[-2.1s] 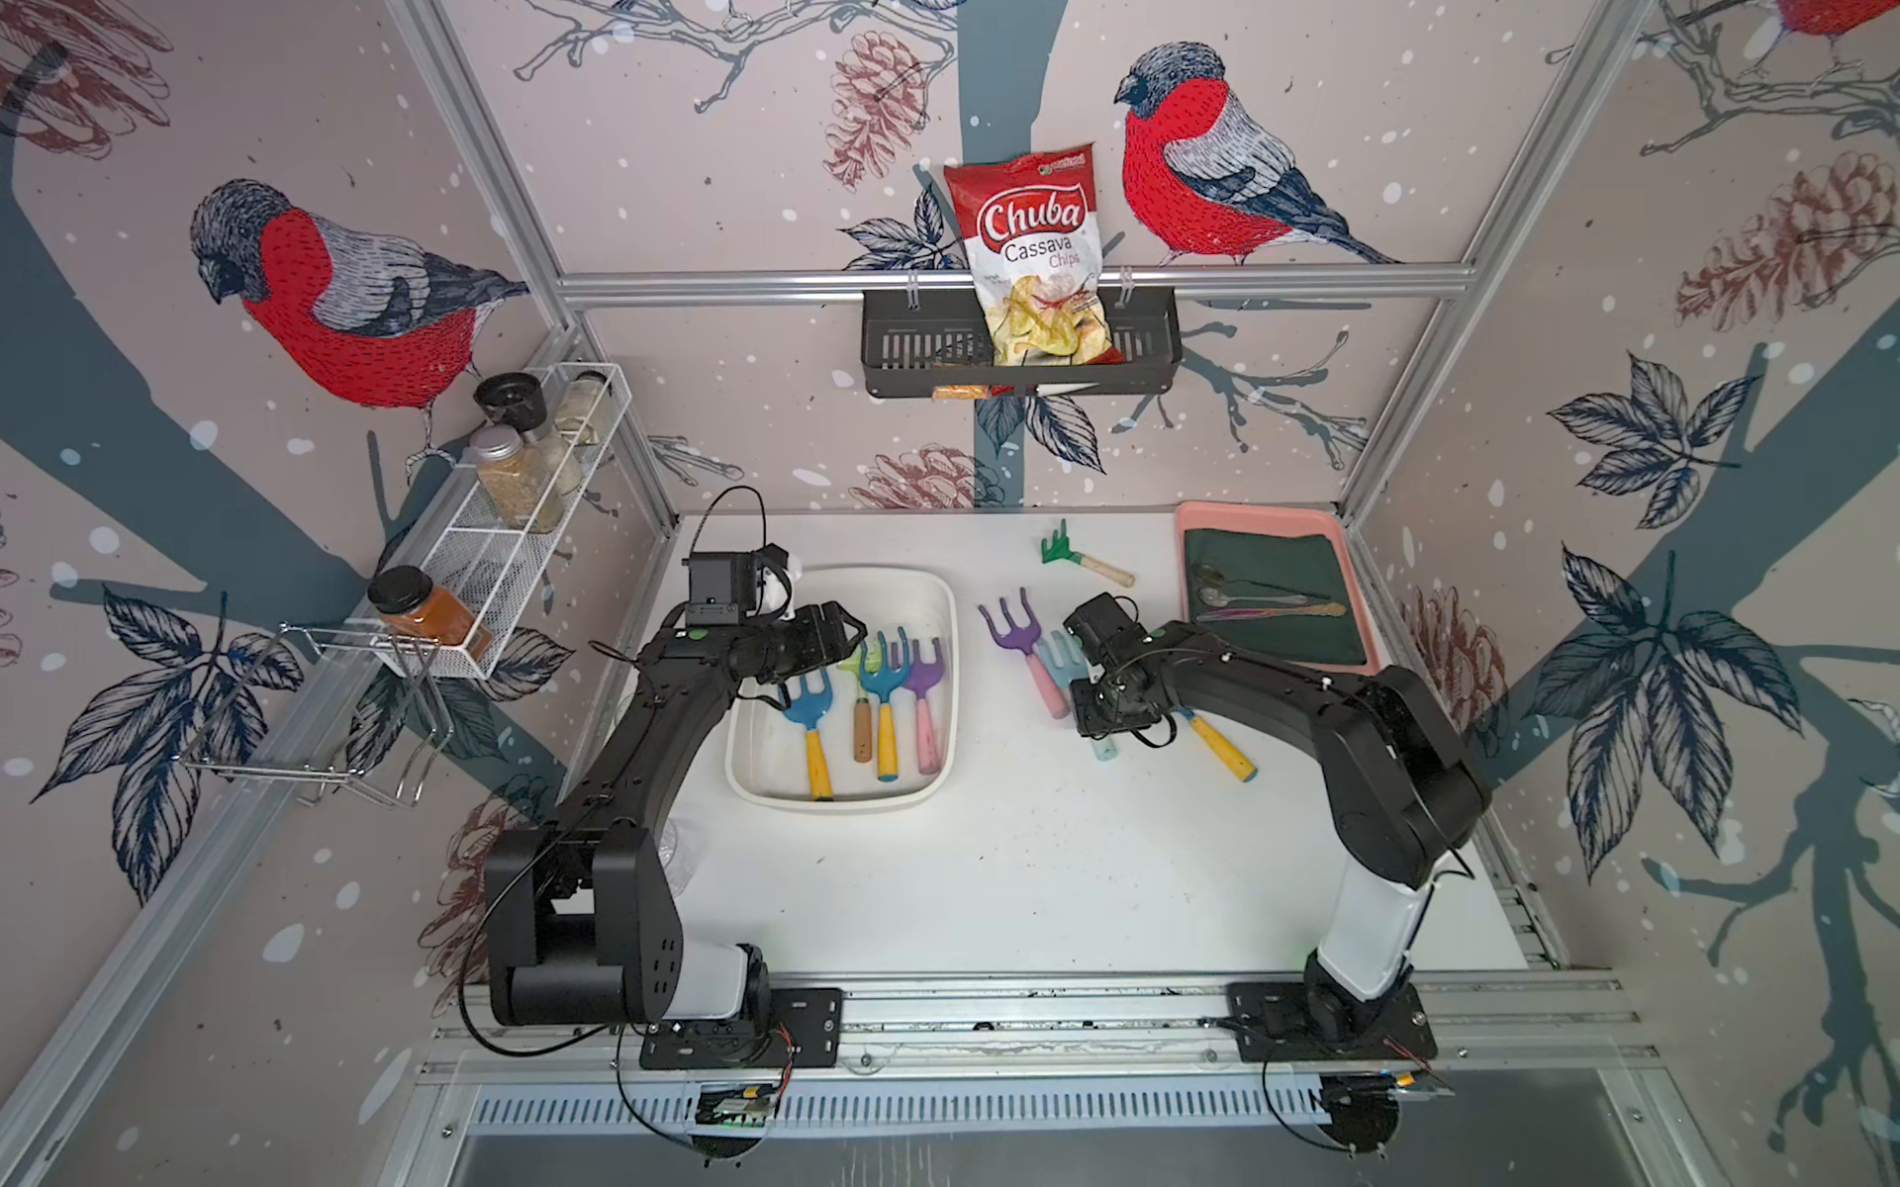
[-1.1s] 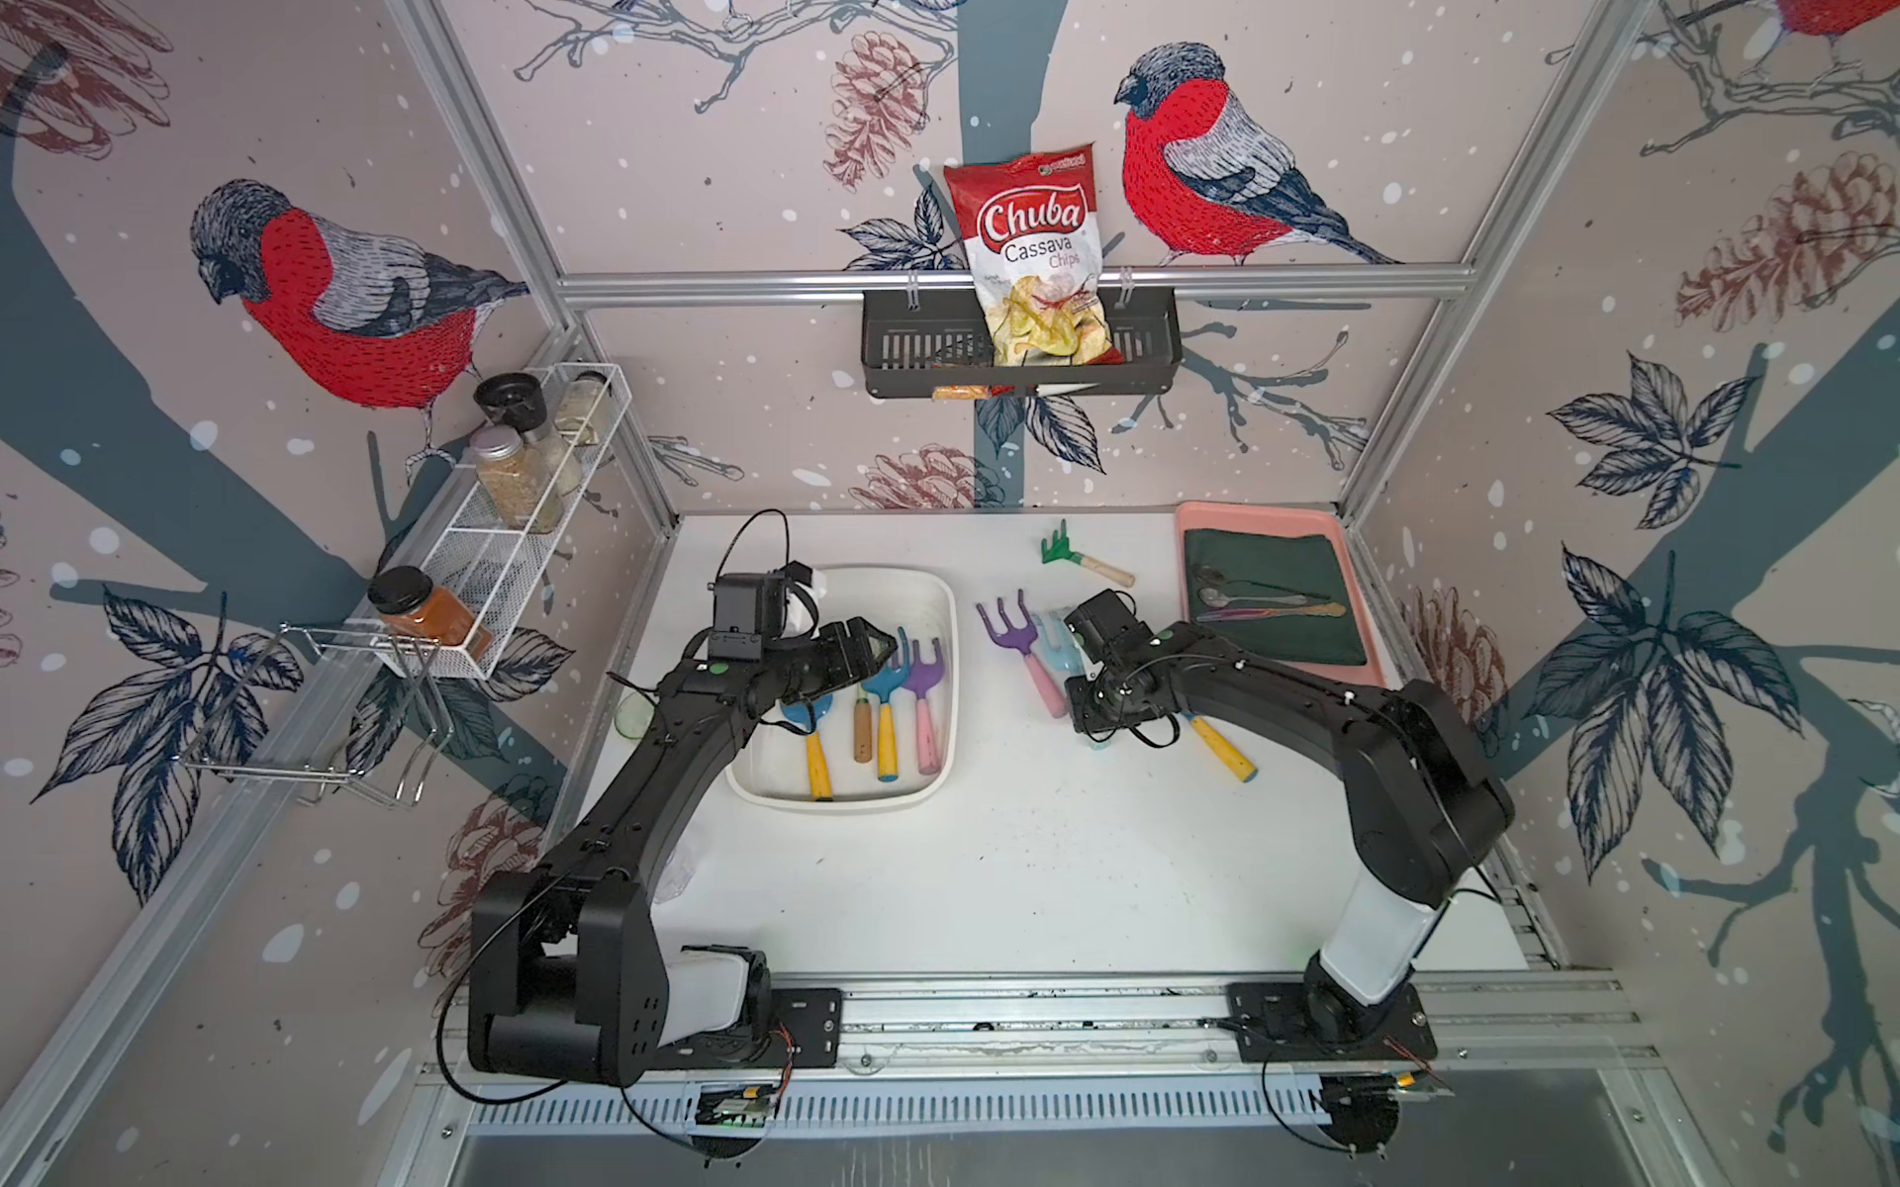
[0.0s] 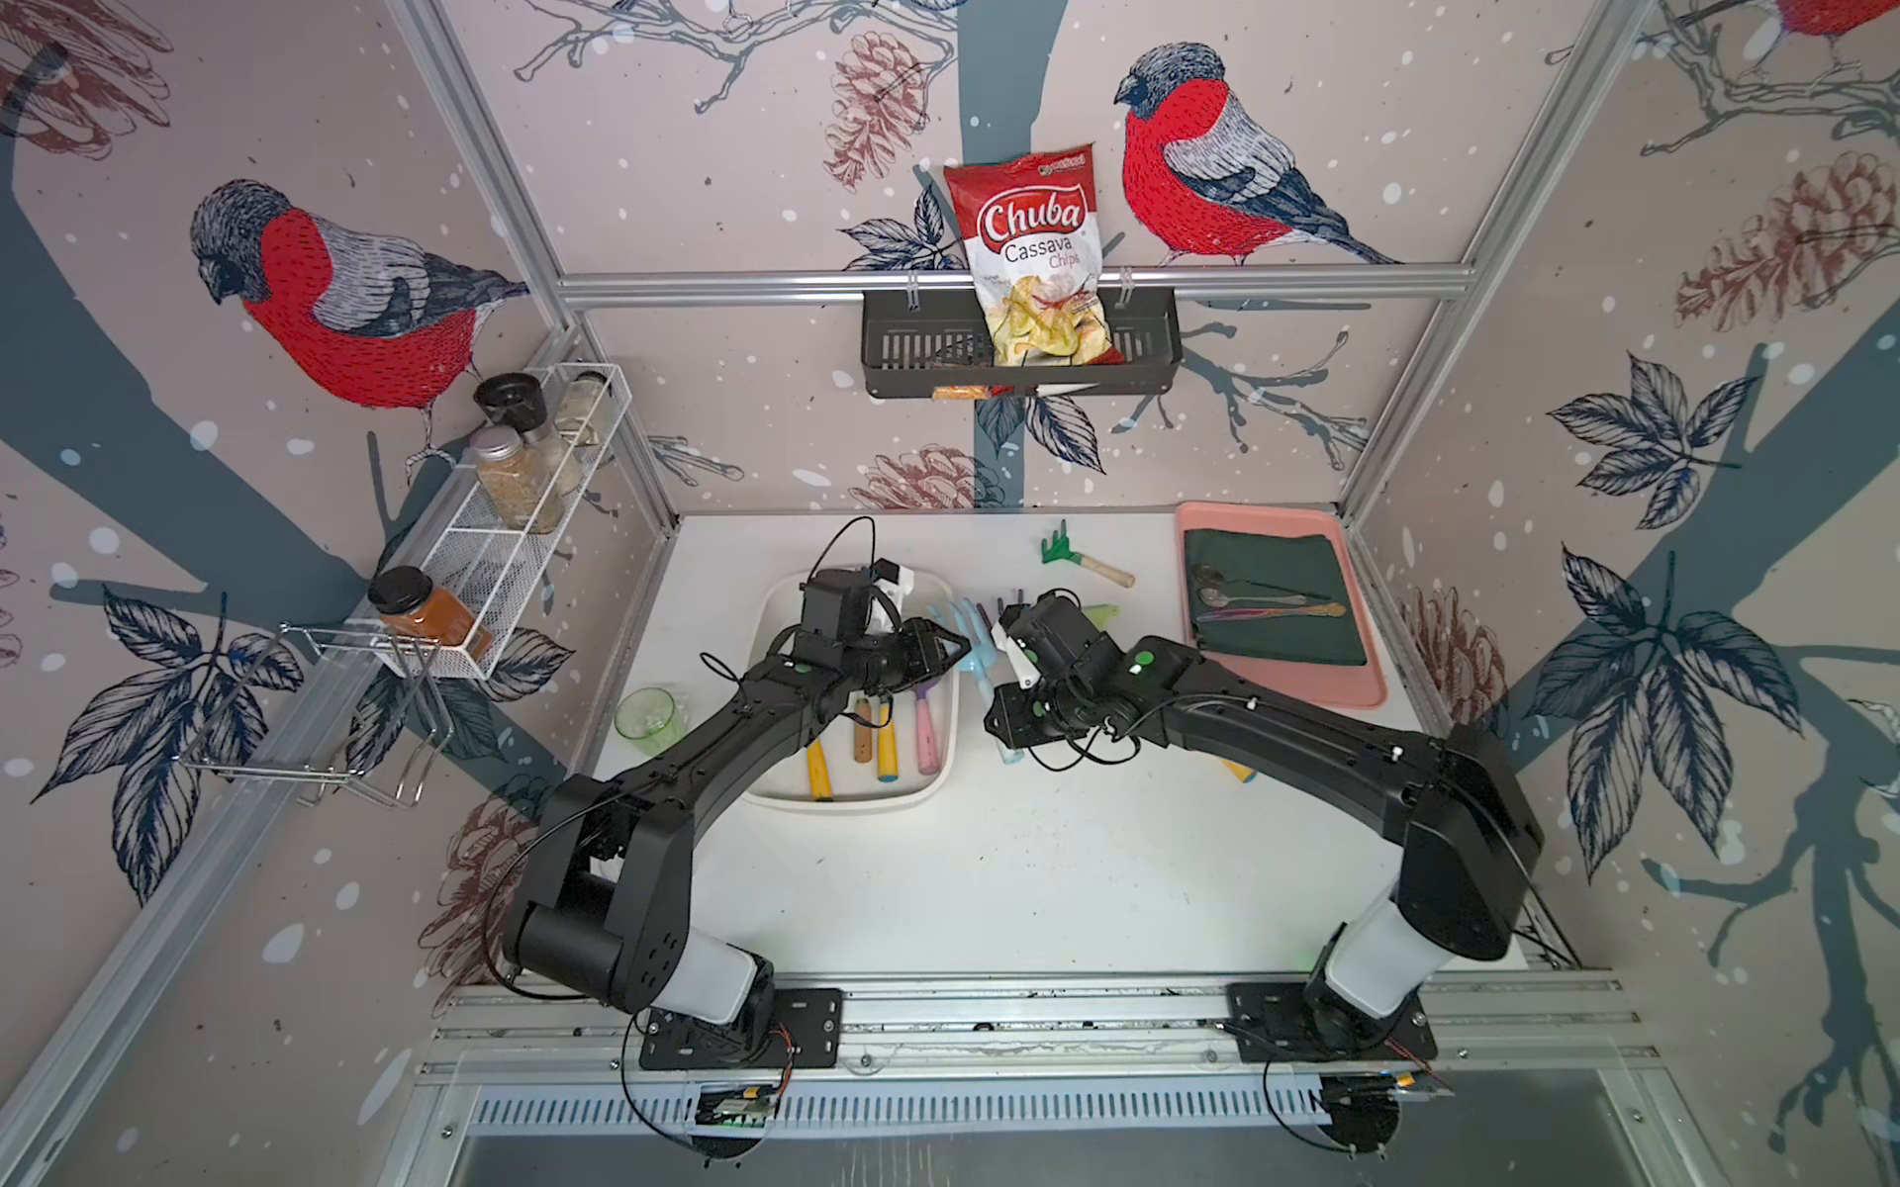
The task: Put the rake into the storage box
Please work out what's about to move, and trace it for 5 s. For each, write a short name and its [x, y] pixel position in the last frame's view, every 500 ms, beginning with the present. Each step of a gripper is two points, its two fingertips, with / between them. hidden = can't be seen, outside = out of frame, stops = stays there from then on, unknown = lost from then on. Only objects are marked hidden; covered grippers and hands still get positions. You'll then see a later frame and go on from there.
light blue hand fork: [989, 677] [974, 677] [875, 679] [843, 701] [840, 706] [840, 716] [833, 728] stops
robot's left gripper: [955, 652]/[969, 645] [964, 639]/[965, 639] [860, 634]/[862, 633] [832, 669]/[834, 668] [834, 672]/[836, 671] [833, 675]/[838, 673] [814, 671]/[840, 661] [792, 632]/[829, 617] [824, 648]/[860, 631] [853, 652]/[884, 636] [910, 648]/[941, 634]
robot's right gripper: [988, 723]/[1005, 721] [972, 716]/[1017, 709] [1007, 693]/[1060, 691] [1008, 694]/[1061, 692] [1012, 693]/[1064, 691] [1017, 693]/[1070, 692] [1035, 692]/[1088, 693] [1050, 695]/[1103, 691] [1034, 687]/[1069, 680] [1042, 694]/[1055, 691] [1026, 702]/[1042, 700]

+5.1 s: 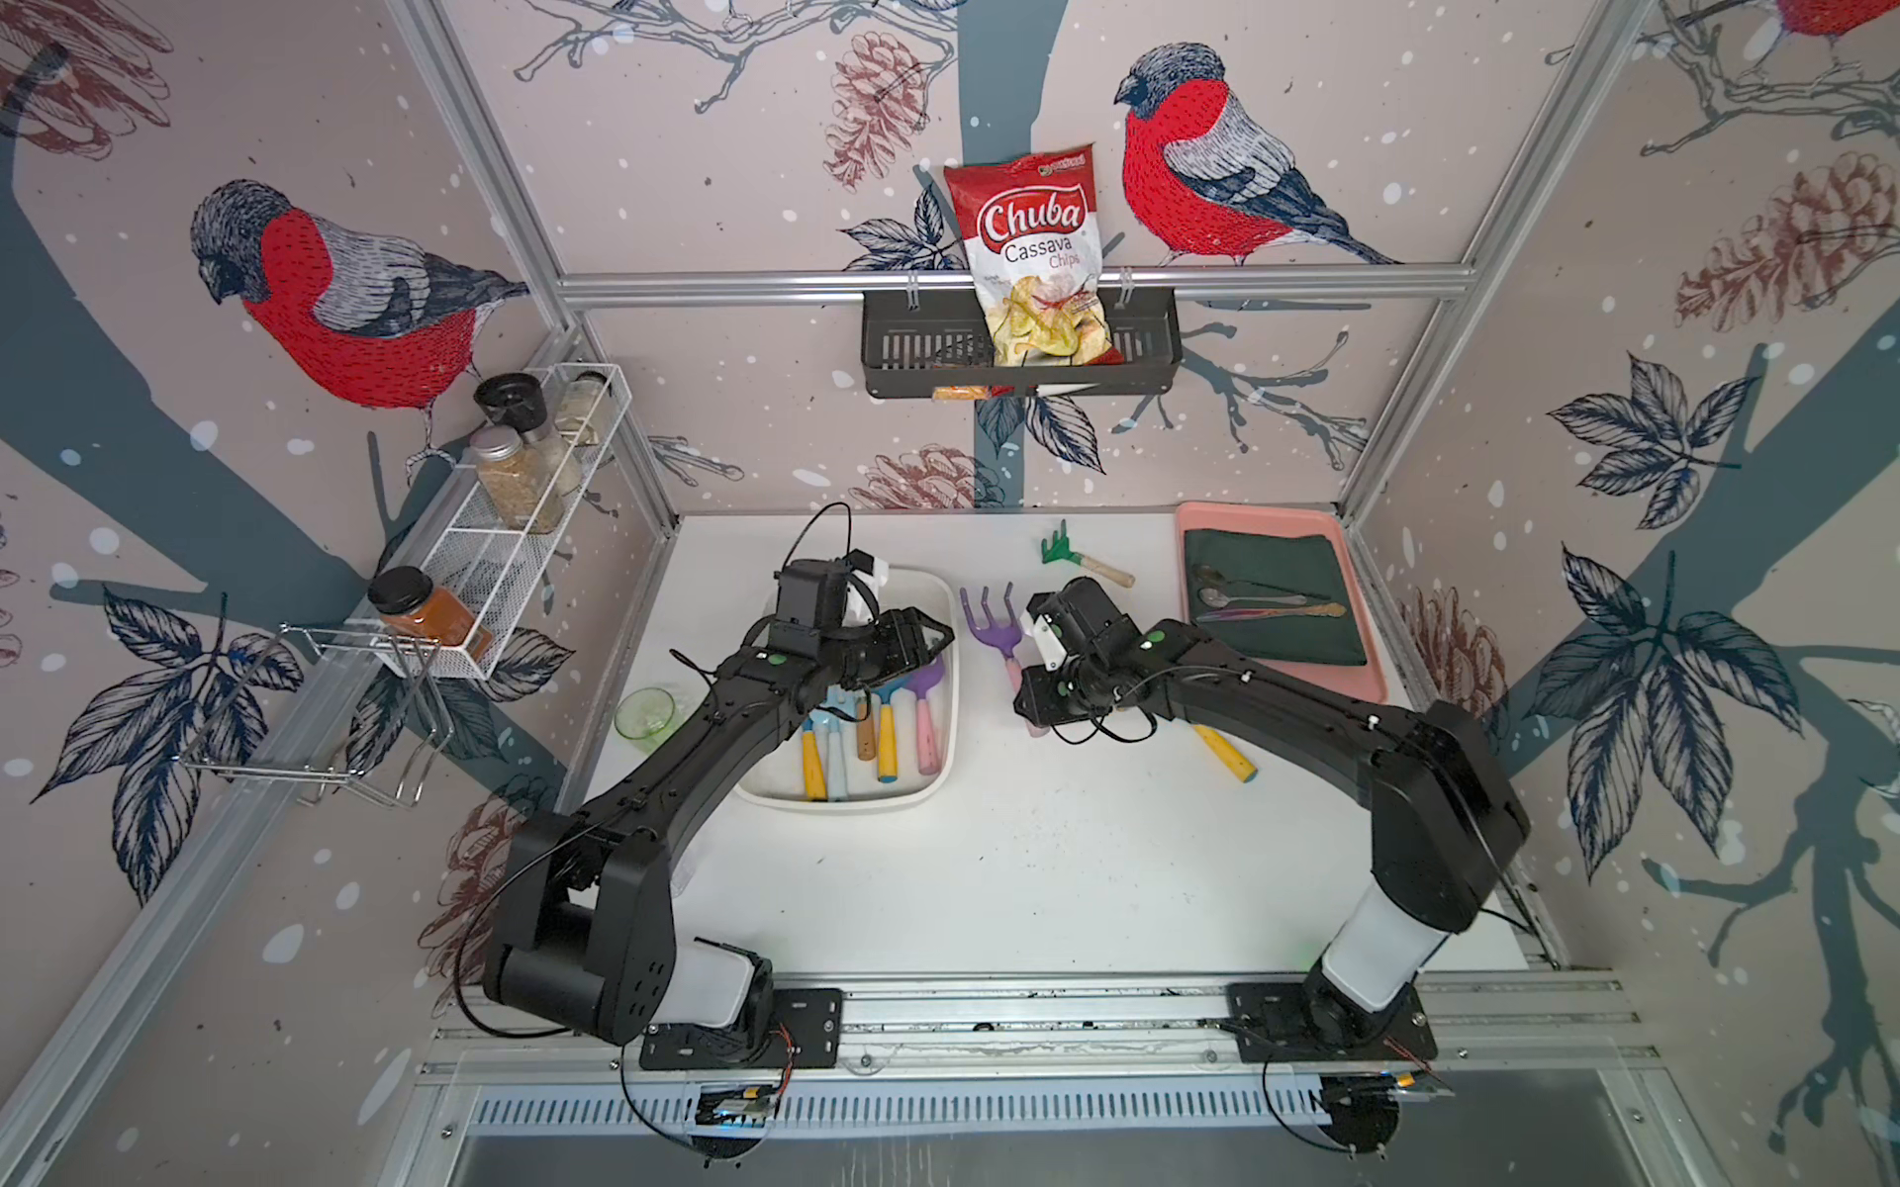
purple rake with pink handle: [1009, 656] [985, 664] [968, 660] [905, 668] [854, 703] stops
robot's left gripper: [920, 648]/[951, 634] [945, 632]/[962, 624] [956, 622]/[959, 621] [874, 616]/[877, 614] [838, 662]/[841, 661] [845, 675]/[848, 675] [838, 676]/[853, 671] [814, 666]/[855, 656] [809, 644]/[852, 629] [813, 658]/[855, 642] [819, 643]/[861, 627]
robot's right gripper: [1017, 707]/[1033, 704] [986, 719]/[1003, 717] [978, 719]/[1014, 715] [1002, 683]/[1051, 681] [1011, 683]/[1059, 683] [1019, 680]/[1067, 681] [1029, 684]/[1076, 685] [1079, 684]/[1130, 688] [1086, 643]/[1125, 639] [1086, 654]/[1120, 647] [1093, 667]/[1110, 663]

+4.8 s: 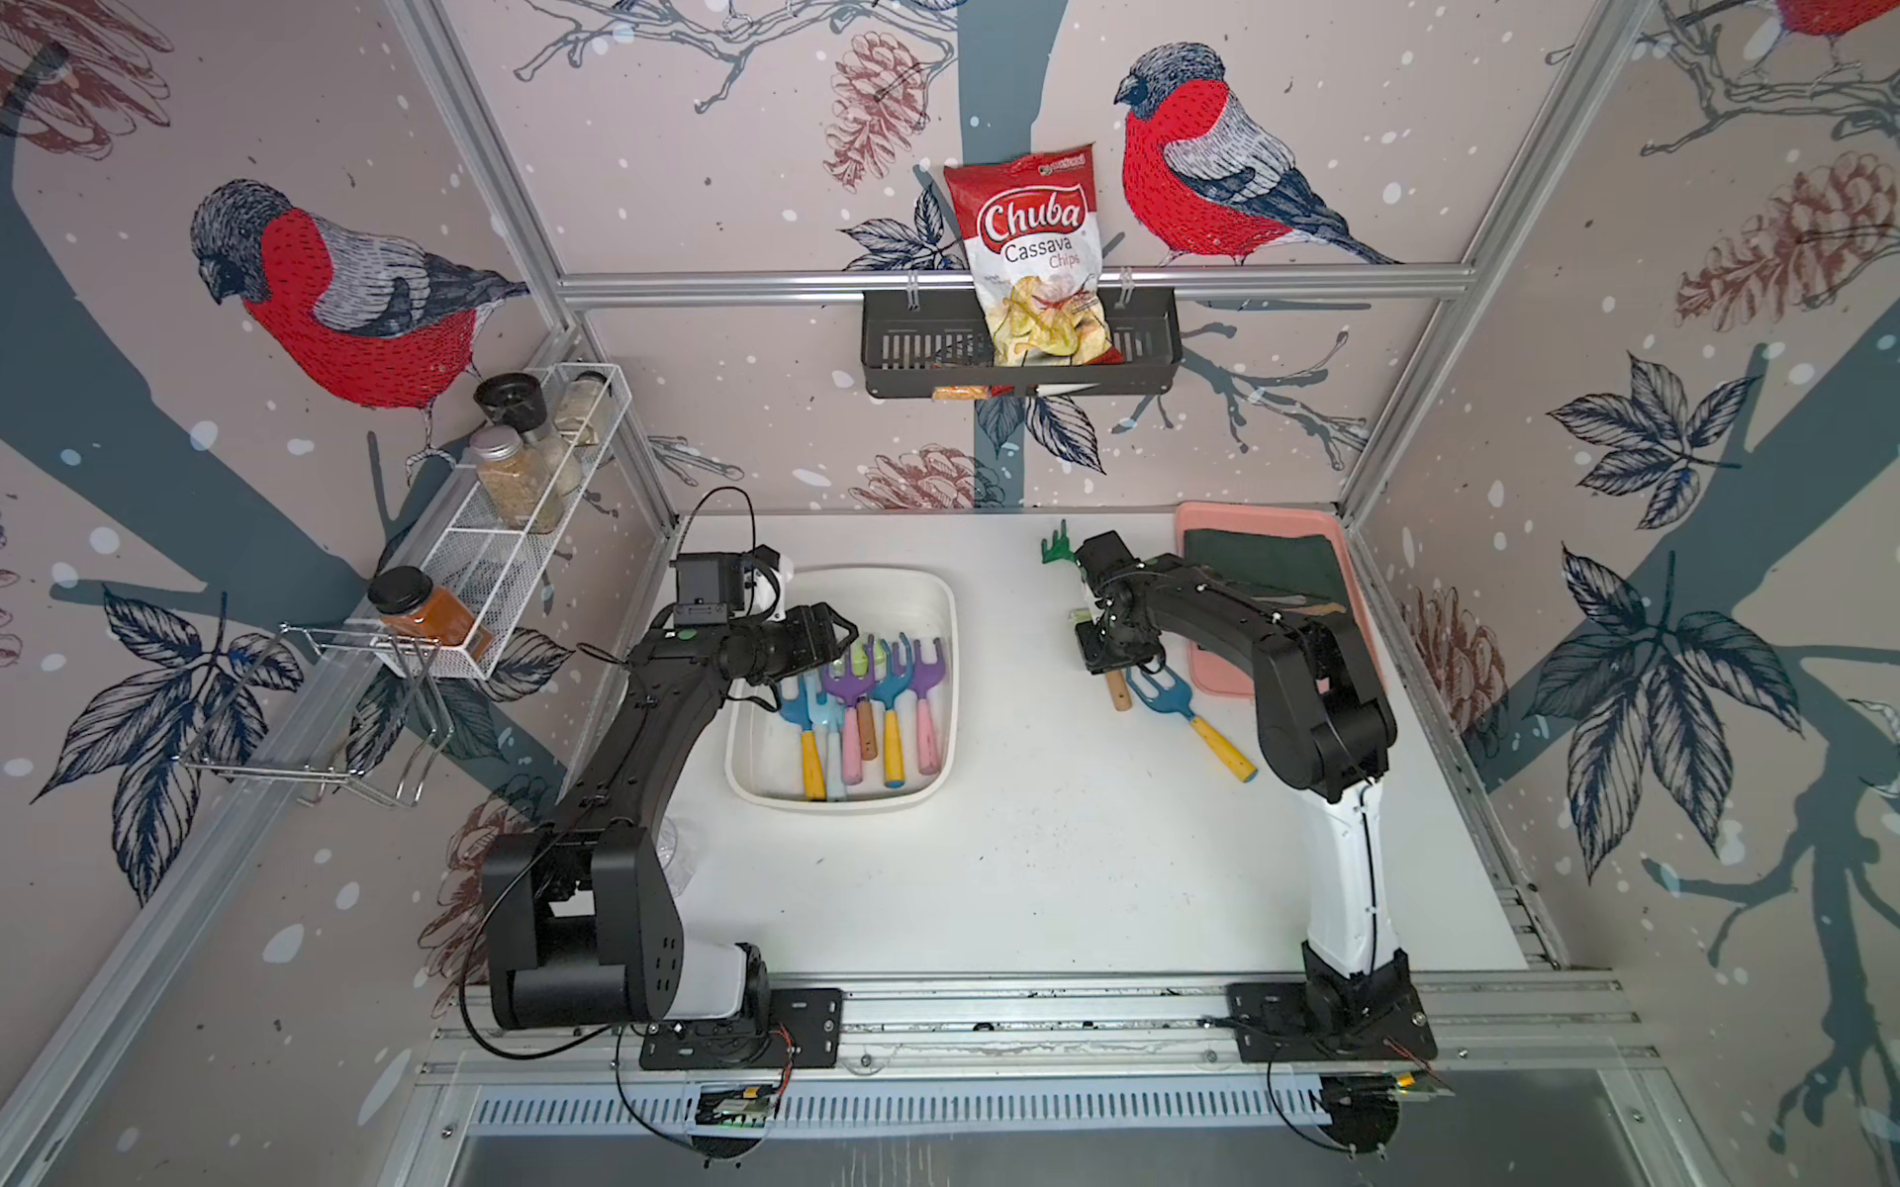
lime green rake with wooden handle: [1107, 656] [1096, 659] [1021, 659] [987, 672] [953, 685] [931, 671] [909, 656] [890, 652] [884, 688] [880, 701] [875, 710]
robot's left gripper: [814, 648]/[855, 632] [835, 641]/[876, 626] [894, 635]/[930, 620] [920, 634]/[953, 619] [930, 633]/[945, 626] [942, 632]/[945, 631] [943, 629]/[945, 628] [873, 597]/[876, 596] [893, 640]/[895, 639] [895, 669]/[897, 668] [878, 672]/[904, 663]
robot's right gripper: [1092, 666]/[1117, 660] [1087, 666]/[1102, 662] [1008, 666]/[1023, 663] [948, 683]/[962, 682] [937, 693]/[951, 690] [932, 690]/[947, 689] [926, 677]/[958, 675] [971, 657]/[1020, 661] [1021, 656]/[1068, 664] [1030, 650]/[1076, 658] [1044, 653]/[1091, 661]

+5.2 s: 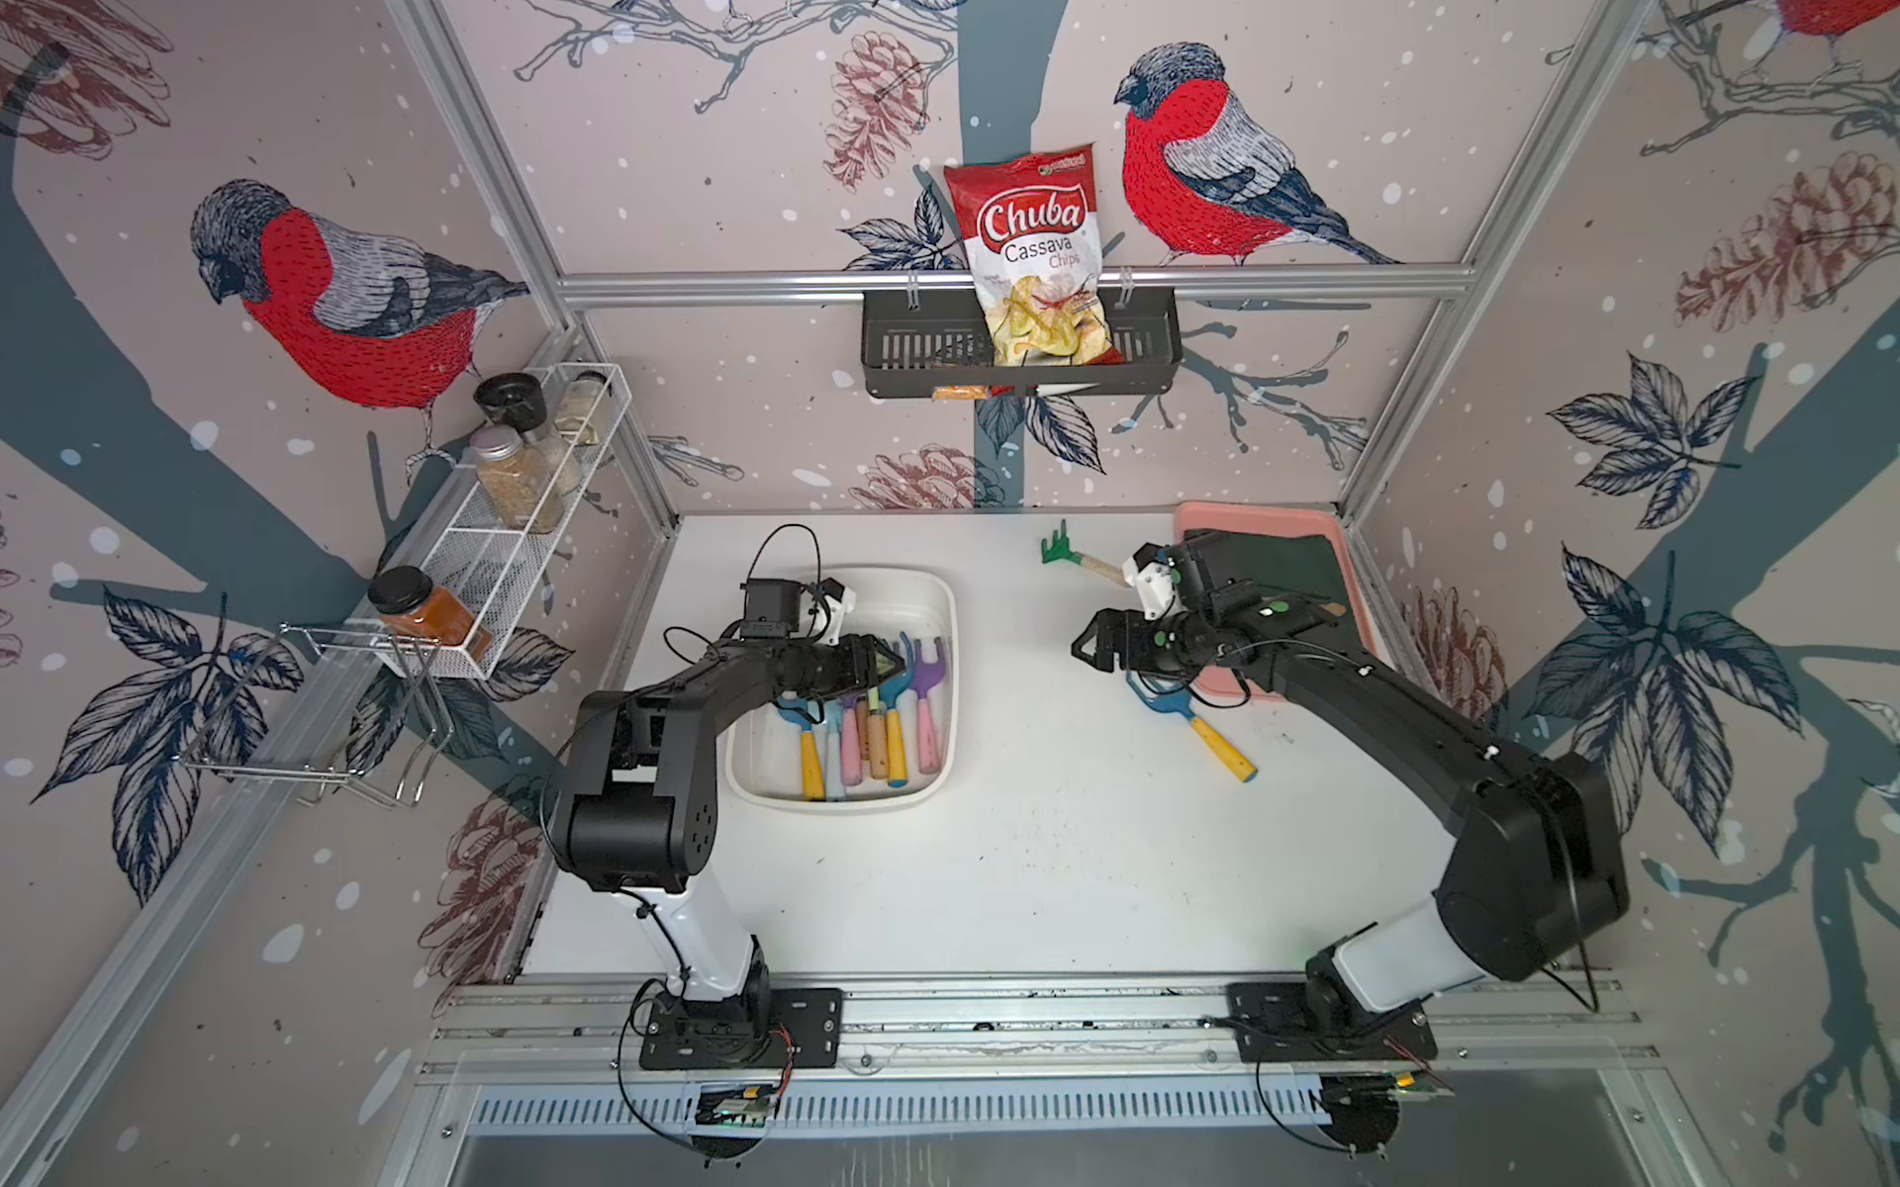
blue rake with yellow handle: [1193, 715] [1193, 715] [1193, 715] [1184, 719] [1157, 719] [1107, 679] [1018, 654] [984, 659] [944, 675] [899, 708] [897, 714]
robot's left gripper: [873, 673]/[902, 664] [860, 662]/[896, 651] [830, 675]/[871, 660] [809, 651]/[853, 635] [830, 640]/[869, 622] [949, 650]/[981, 635] [976, 642]/[1004, 628] [994, 629]/[996, 628] [911, 619]/[913, 617] [892, 670]/[895, 669] [894, 675]/[897, 674]
robot's right gripper: [1074, 650]/[1125, 659] [1170, 695]/[1232, 705] [1195, 708]/[1257, 716] [1175, 743]/[1221, 746] [1166, 763]/[1185, 763] [1097, 705]/[1113, 706] [1009, 700]/[1024, 699] [994, 714]/[1010, 713] [989, 688]/[1047, 688] [1005, 683]/[1063, 684] [1011, 680]/[1069, 682]

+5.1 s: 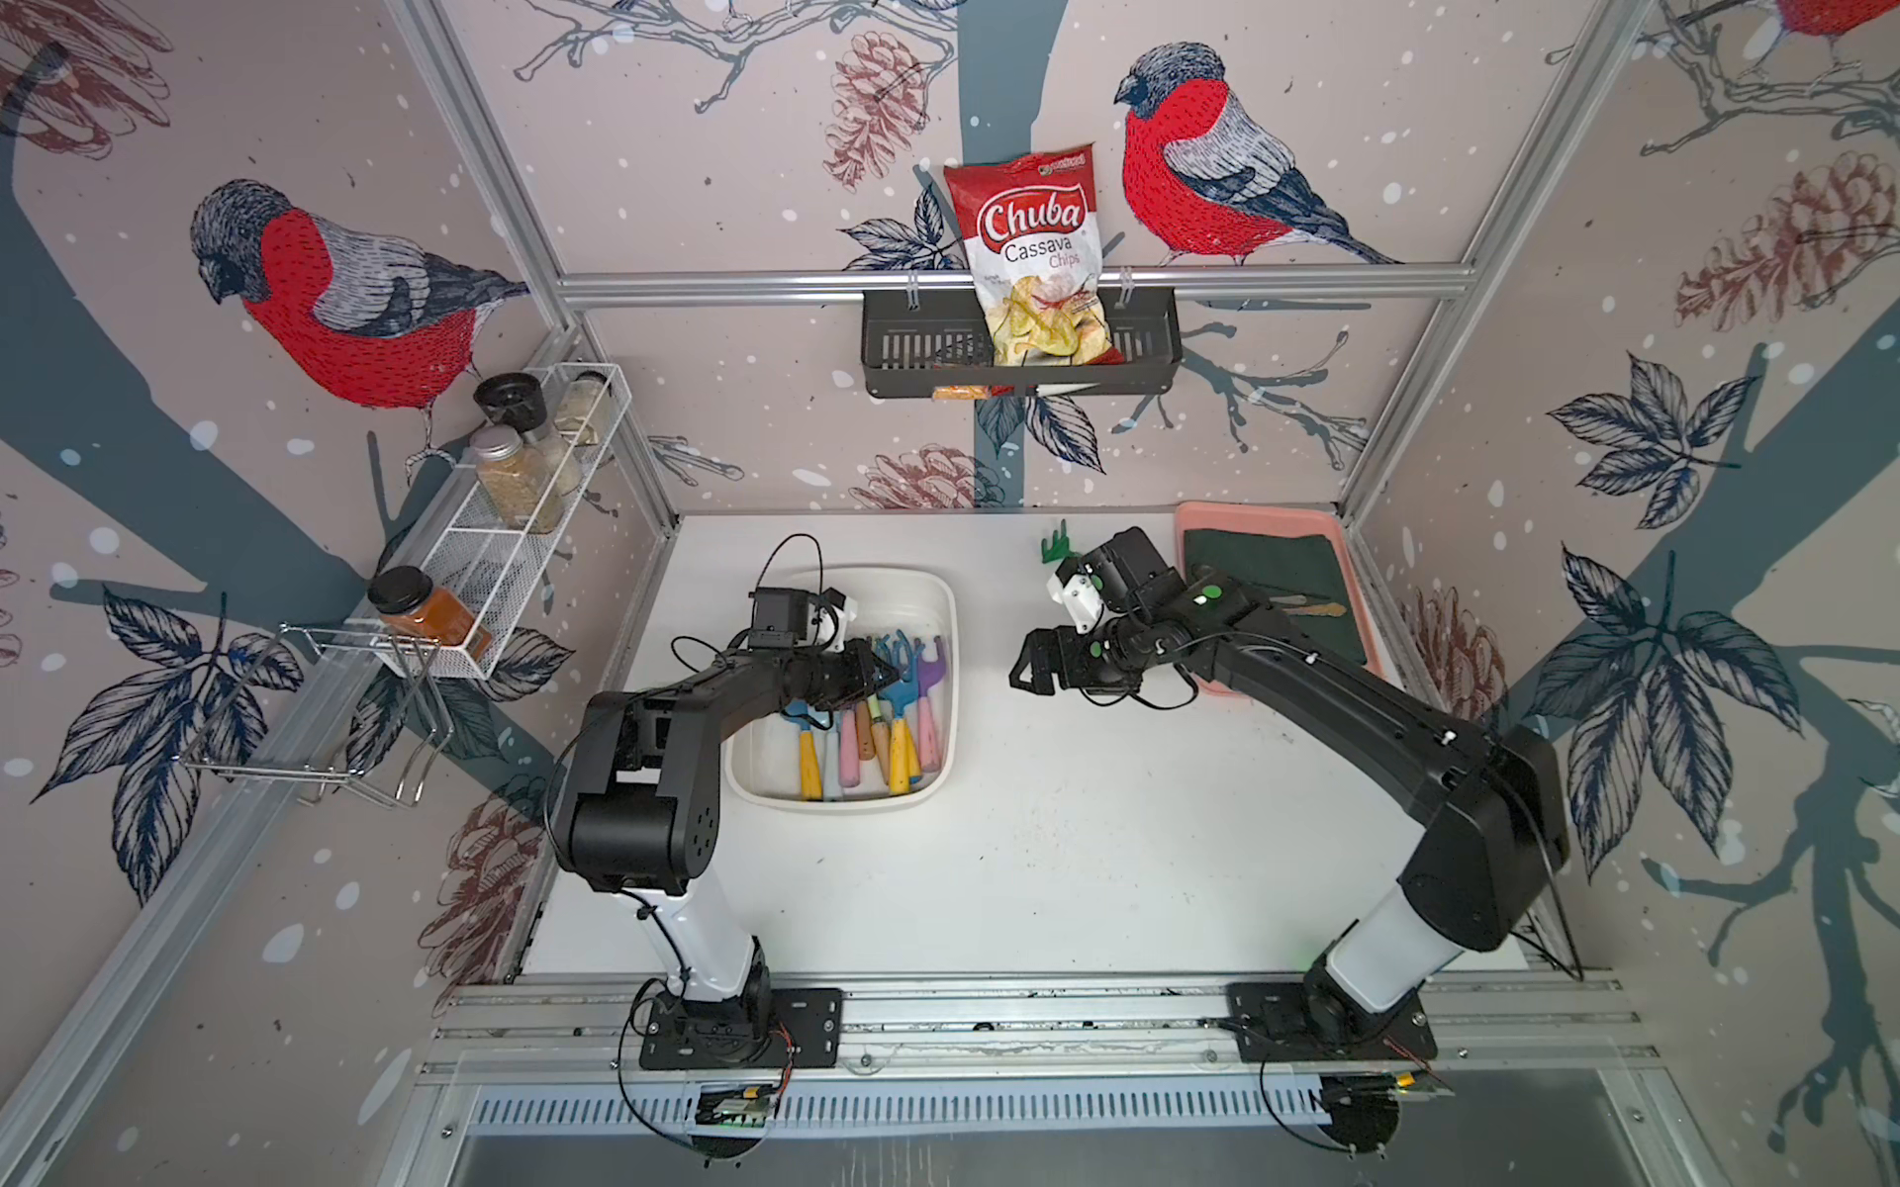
dark green rake with wooden handle: [1084, 555] [1084, 555] [1084, 555] [1084, 555] [1084, 555] [1086, 564] [1072, 582] [987, 611] [944, 643] [929, 650] [921, 663]
robot's left gripper: [892, 677]/[898, 674] [871, 676]/[901, 663] [858, 654]/[891, 638] [858, 668]/[891, 648] [871, 676]/[902, 656] [875, 682]/[907, 662] [881, 668]/[912, 649] [920, 666]/[951, 649] [927, 665]/[957, 646] [942, 651]/[950, 646] [916, 663]/[925, 659]
robot's right gripper: [1012, 681]/[1070, 682] [1042, 669]/[1102, 670] [1088, 615]/[1148, 607] [1098, 562]/[1147, 553] [1088, 565]/[1127, 560] [1089, 585]/[1110, 582] [1080, 618]/[1091, 616] [981, 660]/[993, 657] [950, 690]/[961, 687] [934, 690]/[964, 683] [979, 665]/[1027, 660]

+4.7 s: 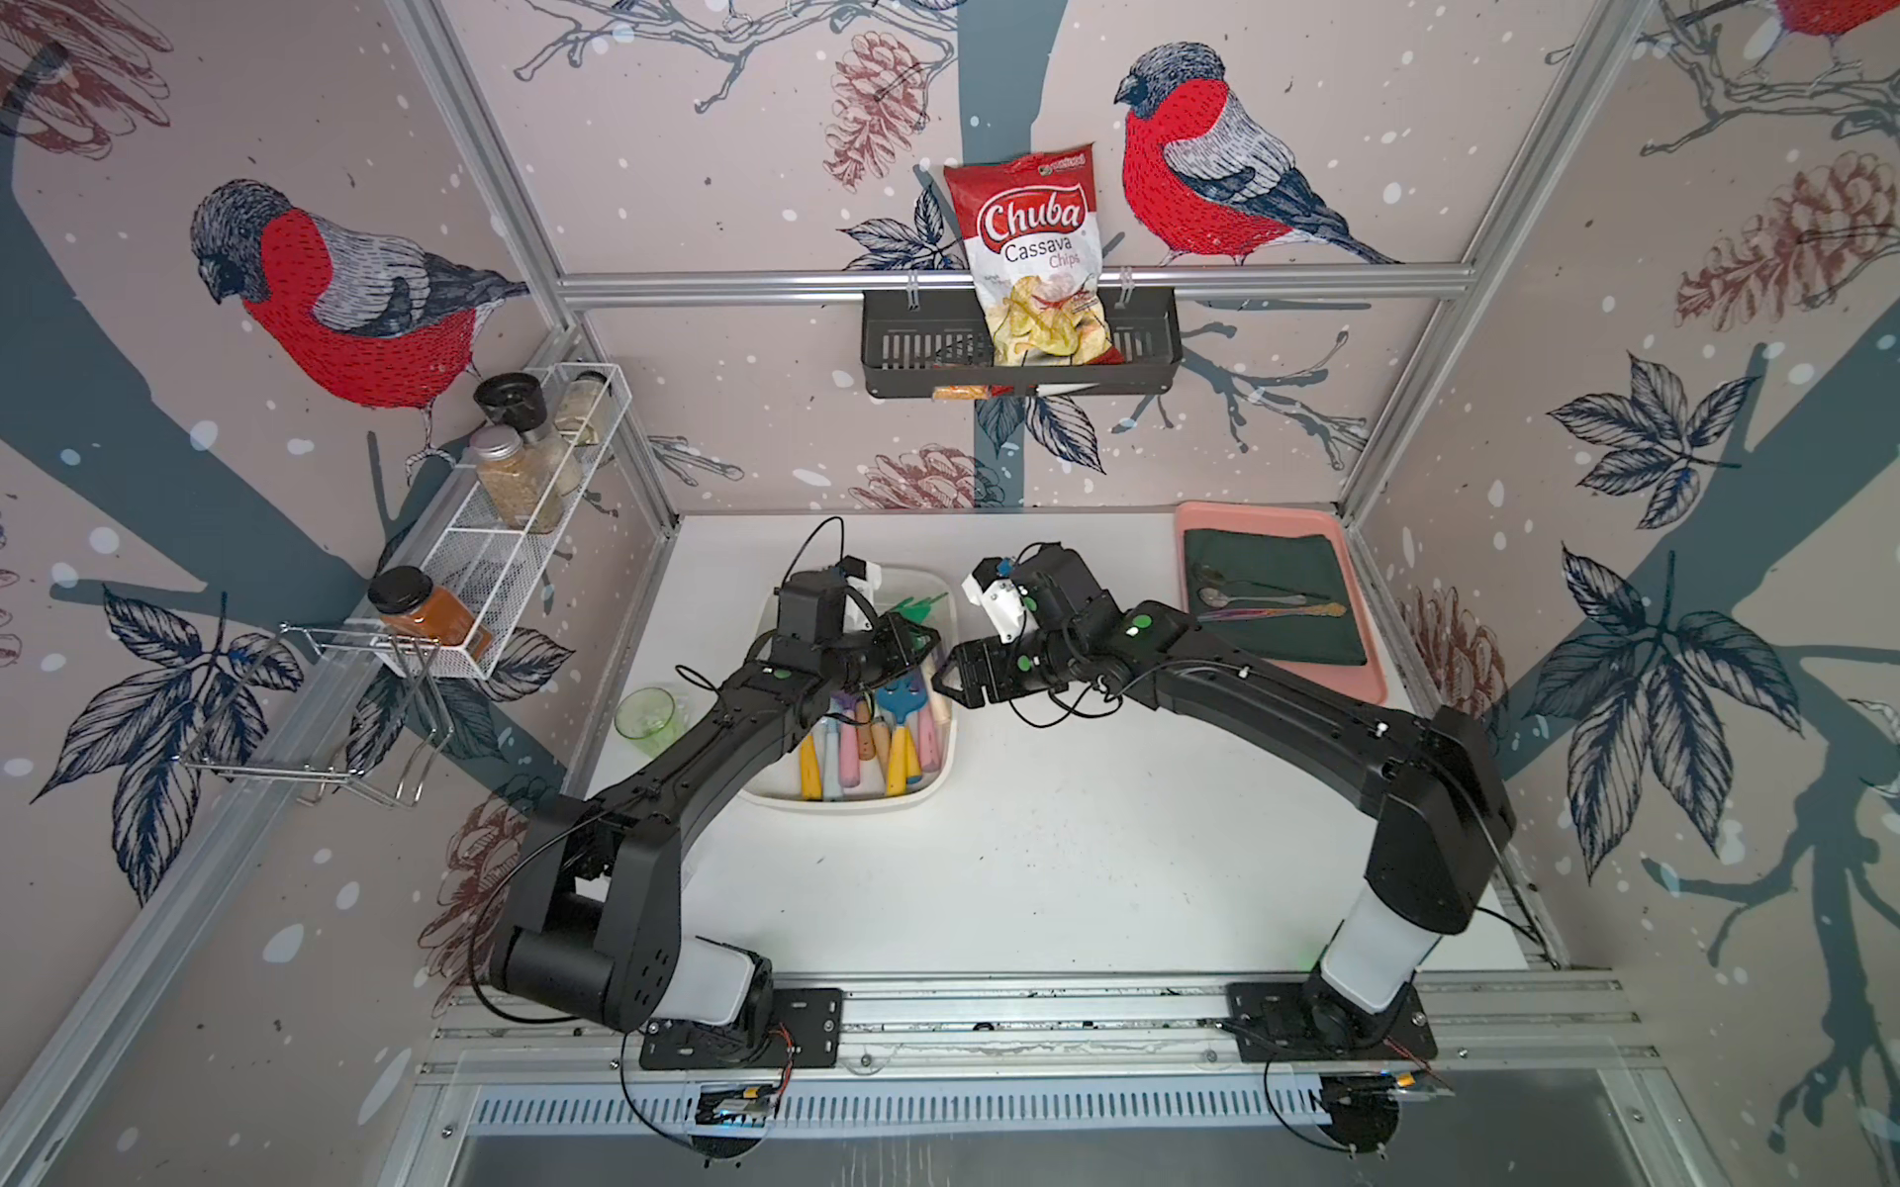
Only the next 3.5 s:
dark green rake with wooden handle: [923, 647] [919, 674] [914, 700] [909, 711] stops
robot's left gripper: [928, 641]/[936, 636] [918, 684]/[927, 679] [917, 703]/[926, 698] [903, 696]/[936, 682] [832, 630]/[888, 610] [697, 680]/[771, 654] [713, 698]/[784, 682] [724, 677]/[797, 666]
robot's right gripper: [935, 683]/[982, 672] [991, 660]/[1039, 656] [994, 659]/[1042, 655] [1010, 652]/[1058, 649] [1103, 600]/[1162, 611] [1217, 643]/[1288, 667] [1301, 665]/[1375, 703] [1282, 668]/[1358, 695]

